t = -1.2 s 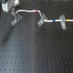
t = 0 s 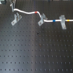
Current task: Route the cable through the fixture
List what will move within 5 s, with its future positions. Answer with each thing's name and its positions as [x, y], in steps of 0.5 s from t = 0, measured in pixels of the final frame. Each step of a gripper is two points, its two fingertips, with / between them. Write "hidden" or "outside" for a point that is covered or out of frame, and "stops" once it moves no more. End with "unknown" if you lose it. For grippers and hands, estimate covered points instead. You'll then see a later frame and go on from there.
robot gripper: [13, 12]/[14, 10] [13, 12]/[14, 11] [13, 12]/[14, 11] [14, 13]/[15, 12] [18, 15]/[20, 14] [18, 14]/[19, 13] [17, 13]/[19, 12] [16, 13]/[18, 12] [16, 12]/[17, 12] [16, 12]/[17, 12] [15, 12]/[17, 12]

